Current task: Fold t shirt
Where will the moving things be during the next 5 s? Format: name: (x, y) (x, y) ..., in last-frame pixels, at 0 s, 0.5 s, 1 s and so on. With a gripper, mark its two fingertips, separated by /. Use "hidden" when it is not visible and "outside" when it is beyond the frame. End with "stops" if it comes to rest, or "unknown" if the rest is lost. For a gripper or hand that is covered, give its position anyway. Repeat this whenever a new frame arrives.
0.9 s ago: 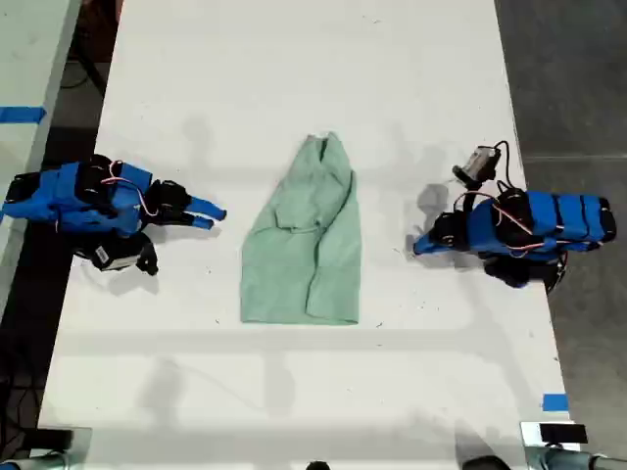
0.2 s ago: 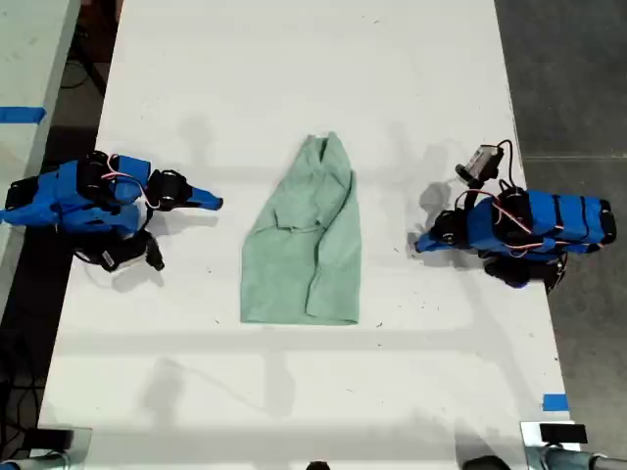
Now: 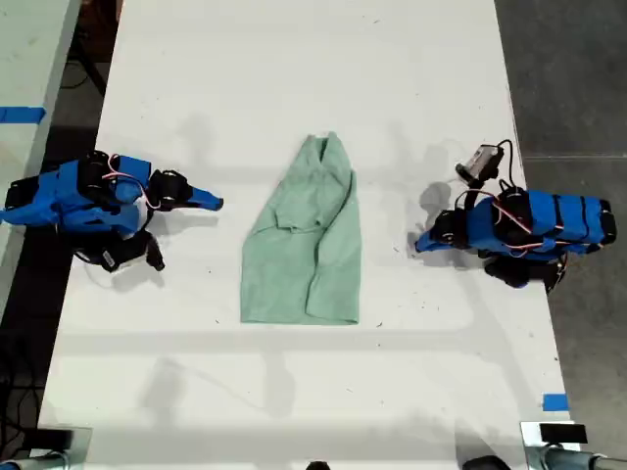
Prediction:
robot's left gripper: (221, 206)/(221, 206) (240, 256)/(256, 256) (240, 266)/(256, 266) (248, 263)/(249, 263) (307, 254)/(307, 254) (324, 246)/(331, 246) (229, 183)/(229, 183) (224, 204)/(224, 204) stops

